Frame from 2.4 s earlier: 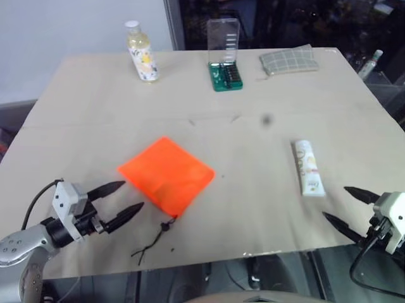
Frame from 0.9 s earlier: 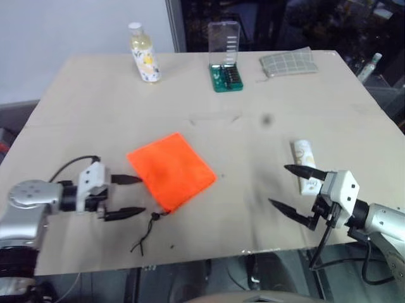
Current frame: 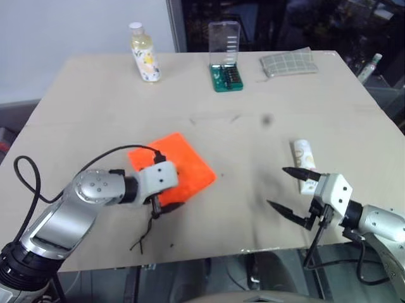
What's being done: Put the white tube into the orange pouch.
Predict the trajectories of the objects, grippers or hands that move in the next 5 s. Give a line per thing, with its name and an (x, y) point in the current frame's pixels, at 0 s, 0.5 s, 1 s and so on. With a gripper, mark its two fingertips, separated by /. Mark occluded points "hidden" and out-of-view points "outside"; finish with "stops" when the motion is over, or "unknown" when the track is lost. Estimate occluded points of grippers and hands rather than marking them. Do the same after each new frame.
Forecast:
orange drawstring pouch: (172, 172) (172, 168) (174, 163) (179, 162) (180, 161) (180, 160) (181, 161) (181, 162) (183, 163) stops
white tube: (308, 168) (308, 168) (306, 168) (306, 168) (296, 168) (282, 175) (280, 175) (279, 174) (265, 181) (258, 185) (255, 180)
left gripper: (177, 175)/(185, 203) (179, 181)/(182, 192) (181, 169)/(183, 173) (189, 153)/(189, 156) (194, 149)/(194, 151) (194, 149)/(194, 151) (192, 152)/(192, 154) (192, 152)/(192, 154) (194, 154)/(194, 156) (195, 157)/(194, 159) (195, 158)/(194, 160)
right gripper: (282, 169)/(266, 200) (283, 167)/(267, 198) (294, 166)/(274, 192) (305, 169)/(290, 180) (303, 168)/(290, 176) (284, 169)/(277, 176) (289, 174)/(272, 185) (289, 174)/(275, 182) (260, 171)/(255, 178) (263, 177)/(253, 192) (265, 178)/(255, 187)

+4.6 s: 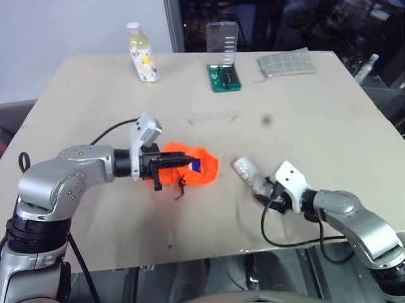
orange drawstring pouch: (184, 164) (184, 164) (184, 163) (181, 166) (179, 170) (180, 168) (167, 167) (174, 161) (189, 146) (209, 124) (228, 101)
white tube: (258, 185) (254, 179) (239, 178) (219, 174) (197, 167) (189, 166) hidden (189, 156) (201, 140) (216, 117) (232, 93)
left gripper: (195, 158)/(194, 160) (195, 158)/(194, 160) (197, 156)/(197, 159) (199, 168)/(199, 170) (200, 182)/(200, 185) (202, 176)/(202, 178) (204, 166)/(204, 169) (203, 151)/(203, 153) (210, 129)/(210, 131) (214, 101)/(215, 103) (219, 73)/(220, 75)
right gripper: (266, 179)/(254, 195) (265, 178)/(255, 186) (249, 175)/(241, 186) (234, 171)/(227, 182) (219, 169)/(212, 178) (210, 169)/(205, 177) (188, 159)/(186, 168) (216, 154)/(207, 171) (229, 139)/(220, 153) (238, 104)/(234, 112) (247, 69)/(248, 72)

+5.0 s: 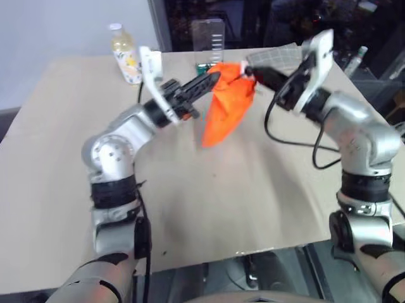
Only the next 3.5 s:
orange drawstring pouch: (228, 101) (225, 126) (227, 137) (227, 144) (228, 148) (230, 147) (228, 146) (225, 146)
left gripper: (219, 73)/(220, 75) (219, 123)/(220, 126) (224, 115)/(227, 131) (239, 114)/(243, 129) (241, 124)/(244, 136) (230, 151)/(231, 156) (207, 153)/(214, 164) (180, 150)/(194, 172)
right gripper: (247, 69)/(248, 72) (242, 83)/(242, 87) (252, 96)/(251, 101) (250, 109)/(249, 114) (252, 109)/(251, 113) (260, 93)/(259, 97) (282, 123)/(273, 135) (302, 171)/(283, 192)

